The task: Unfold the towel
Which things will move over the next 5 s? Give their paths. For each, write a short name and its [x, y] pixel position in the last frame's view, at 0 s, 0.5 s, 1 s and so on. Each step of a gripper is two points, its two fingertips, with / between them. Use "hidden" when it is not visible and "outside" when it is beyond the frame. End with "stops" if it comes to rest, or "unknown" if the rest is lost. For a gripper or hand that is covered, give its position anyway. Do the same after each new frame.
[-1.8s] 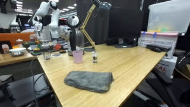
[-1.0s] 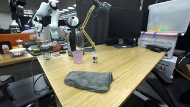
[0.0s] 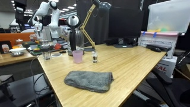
gripper: [21, 20]/[20, 23] [39, 35]/[39, 35] [42, 52]/[48, 49] [42, 51]/[48, 48] [43, 57]/[52, 53] [41, 68]/[57, 62] [45, 81]/[66, 74] [46, 81]/[66, 74] [46, 81]/[67, 74] [41, 84]/[63, 77] [42, 85]/[63, 78]

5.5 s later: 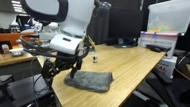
gripper: [51, 84]/[71, 78] [49, 88]/[69, 81] [55, 86]/[68, 82] [57, 86]/[67, 82] [62, 83]/[69, 80] [68, 80]/[68, 80] [68, 79]/[68, 79] [70, 79]/[70, 78] [71, 76]/[71, 76] [74, 70]/[75, 70] [84, 65]/[84, 65]

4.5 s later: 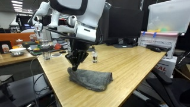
gray towel: [90, 79] [90, 78] [89, 76] [90, 74] [90, 73] stops
gripper: [74, 70]/[74, 70] [83, 66]/[83, 66] [88, 61]/[88, 61] [90, 60]/[90, 60] [87, 58]/[87, 58] [88, 60]/[88, 60] [89, 60]/[89, 60] [89, 61]/[89, 61] [90, 61]/[89, 61] [89, 56]/[88, 57] [86, 51]/[85, 53]

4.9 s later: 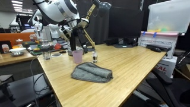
gripper: [87, 51]/[86, 53] [85, 52]/[85, 53] [86, 52]/[86, 53] [96, 57]/[97, 57] [99, 65]/[104, 63] [99, 64]/[104, 63] [99, 64]/[104, 63] [97, 65]/[106, 63] [100, 67]/[111, 65] [100, 67]/[111, 64] [100, 69]/[112, 67]

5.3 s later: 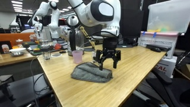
gray towel: [91, 73] [91, 73] [91, 73] [91, 73] [92, 73] [92, 73] [93, 73] [94, 73] [95, 72] [98, 72] [101, 71]
gripper: [102, 70]/[114, 68] [105, 72]/[117, 70] [107, 73]/[116, 72] [108, 74]/[114, 73] [109, 74]/[112, 73] [111, 73]/[111, 73] [112, 73]/[113, 73] [113, 69]/[113, 69] [111, 69]/[112, 69] [114, 66]/[115, 66] [115, 63]/[115, 62]

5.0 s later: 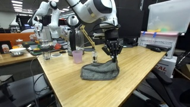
gray towel: [101, 71] [105, 70] [104, 71] [97, 75] [90, 79] [84, 83] [87, 77] [87, 77] stops
gripper: [115, 63]/[115, 62] [117, 58]/[118, 58] [114, 66]/[115, 66] [111, 70]/[111, 70] [101, 76]/[102, 76] [88, 82]/[89, 82] [96, 76]/[98, 77] [98, 75]/[107, 76] [104, 71]/[120, 72] [101, 69]/[118, 70] [96, 62]/[113, 63]

